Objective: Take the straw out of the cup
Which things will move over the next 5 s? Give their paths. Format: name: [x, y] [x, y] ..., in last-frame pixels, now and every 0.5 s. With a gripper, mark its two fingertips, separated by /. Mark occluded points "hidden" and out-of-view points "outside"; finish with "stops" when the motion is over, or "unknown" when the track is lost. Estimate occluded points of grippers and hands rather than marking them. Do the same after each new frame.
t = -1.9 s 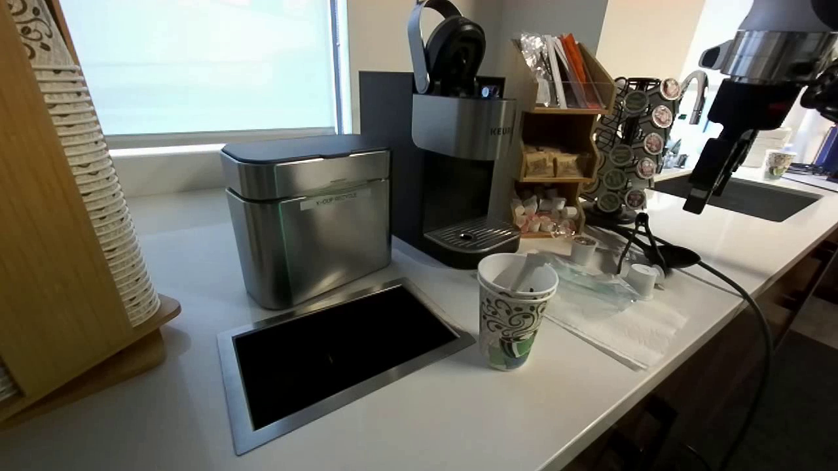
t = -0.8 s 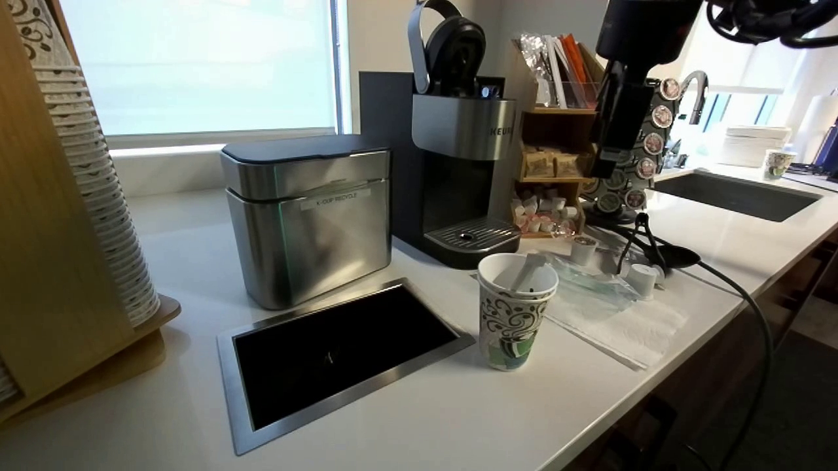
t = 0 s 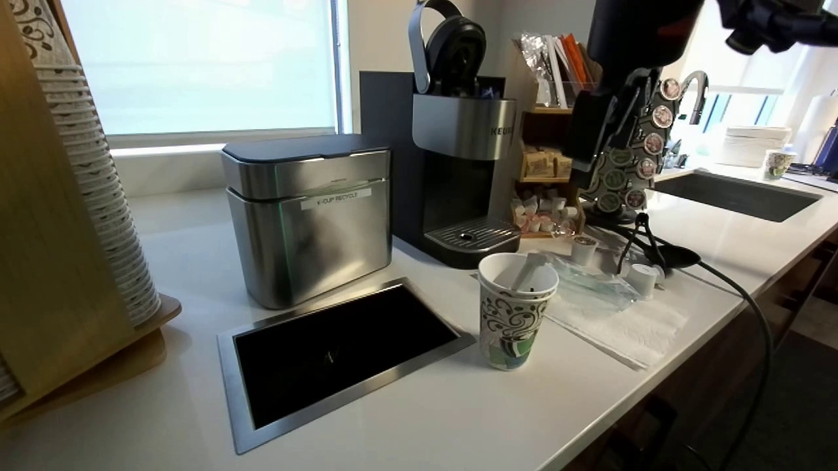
white wrapped straw: [525, 279] [525, 279] [525, 279] [525, 279] [525, 279] [525, 279] [525, 279] [525, 279] [521, 278] [512, 276] [503, 273]
patterned paper cup: [515, 310] [515, 310] [515, 310] [515, 310] [515, 310] [515, 310] [515, 310] [515, 310] [510, 307] [499, 300] [488, 293]
gripper: [613, 146]/[580, 183] [583, 147]/[533, 170] [523, 188]/[462, 188] [629, 215]/[563, 229] [581, 213]/[514, 209] [565, 235]/[492, 221] [556, 253]/[479, 241] [543, 276]/[464, 266] [551, 277]/[472, 271] [520, 290]/[486, 288] [499, 287]/[497, 287]

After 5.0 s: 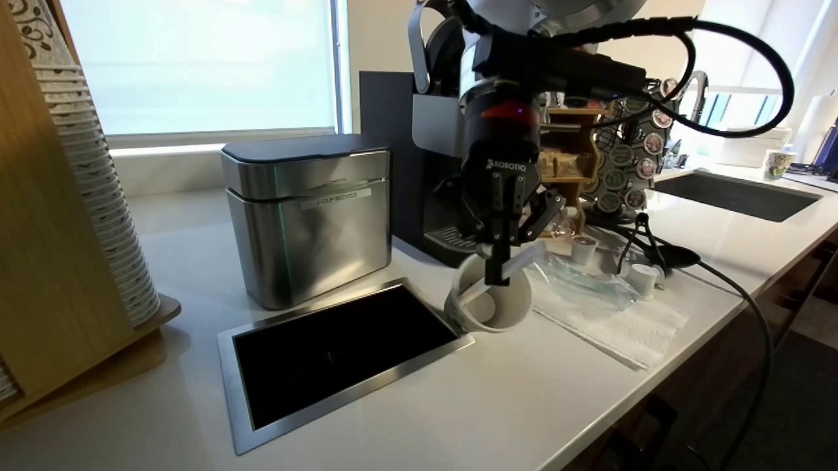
white wrapped straw: [503, 273] [514, 261] [525, 249] [534, 237] [533, 227] [532, 217] [534, 203] [539, 182] [586, 185] [641, 195] [677, 198]
patterned paper cup: [488, 293] [499, 291] [509, 288] [515, 285] [505, 278] [496, 270] [490, 266] stops
gripper: [499, 287]/[497, 287] [501, 277]/[499, 277] [524, 275]/[522, 275] [533, 249]/[531, 249] [531, 237]/[529, 237] [527, 226]/[525, 226] [525, 216]/[524, 215] [516, 188]/[514, 188] [575, 193]/[573, 193] [652, 206]/[651, 205] [658, 203]/[656, 203]

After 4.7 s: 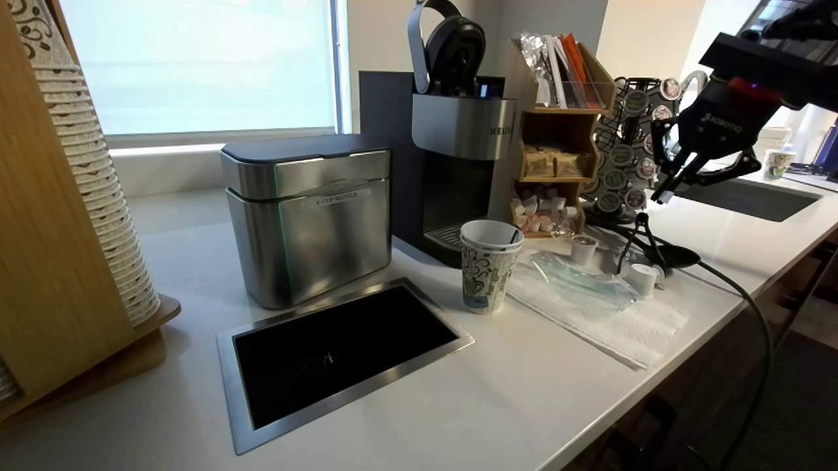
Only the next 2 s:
white wrapped straw: [659, 195] [694, 202] [712, 219] [697, 209] hidden
gripper: [657, 203]/[655, 202] [684, 207]/[682, 207] [708, 226]/[707, 226] [694, 206]/[693, 205] [700, 208]/[669, 203]

